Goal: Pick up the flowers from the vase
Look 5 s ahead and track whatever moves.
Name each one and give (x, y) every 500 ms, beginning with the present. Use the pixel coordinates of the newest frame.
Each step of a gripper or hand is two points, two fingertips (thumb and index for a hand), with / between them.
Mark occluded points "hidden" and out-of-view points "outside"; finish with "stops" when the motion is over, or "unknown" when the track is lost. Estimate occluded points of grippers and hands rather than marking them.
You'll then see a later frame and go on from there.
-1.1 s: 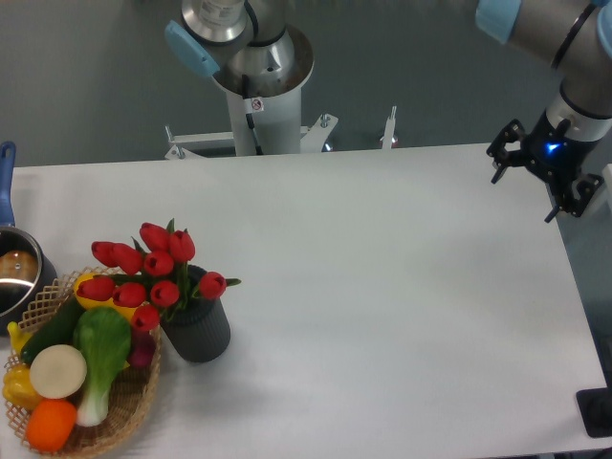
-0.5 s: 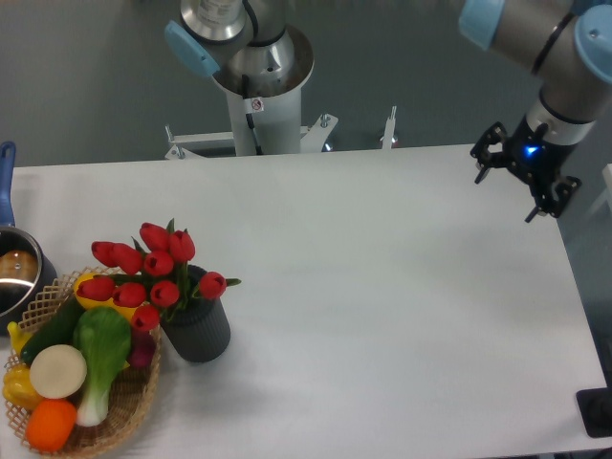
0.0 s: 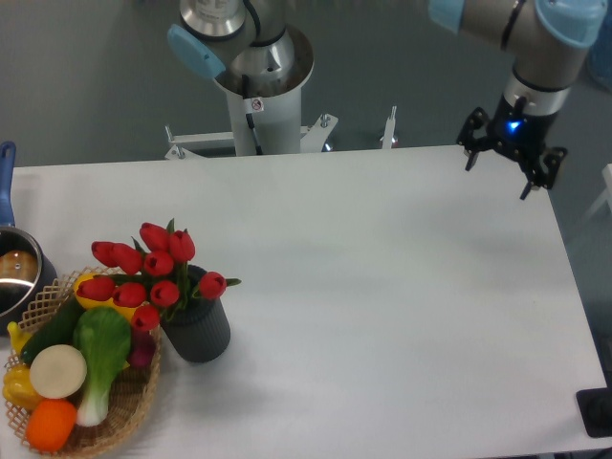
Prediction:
red tulip bouquet: (160, 277) (160, 277) (160, 277) (160, 277) (160, 277) (160, 277) (160, 277) (156, 280) (152, 282) (157, 276) (171, 265)
gripper: (526, 194)/(475, 169) (461, 185)/(408, 163) (382, 208)/(332, 179) (297, 243)/(253, 203) (250, 281)/(213, 236) (227, 297)/(194, 249) (204, 306)/(174, 256) (180, 302)/(160, 266) (171, 288)/(167, 281) (176, 281)/(171, 274) (186, 273)/(181, 265)

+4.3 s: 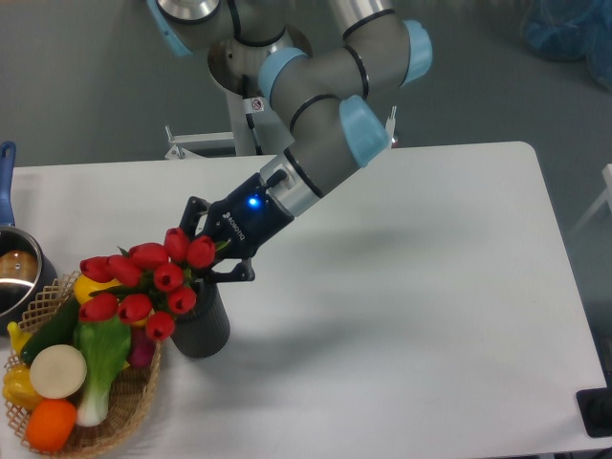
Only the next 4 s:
red tulip bouquet: (151, 281) (165, 270) (179, 258) (193, 247) (258, 241) (343, 242) (421, 240) (499, 237) (512, 233)
dark ribbed cylindrical vase: (195, 310) (195, 310) (194, 310) (194, 311) (194, 311) (194, 311) (195, 306) (196, 301) (212, 273)
human hand: outside outside outside outside outside outside outside (232, 337)/(164, 315) (238, 298)/(181, 276)
gripper: (172, 283)/(168, 277) (181, 278)/(176, 271) (188, 267)/(182, 260) (204, 251)/(198, 244) (251, 241)/(244, 233) (360, 257)/(350, 251) (446, 251)/(435, 246) (508, 227)/(498, 224) (525, 214)/(514, 211)

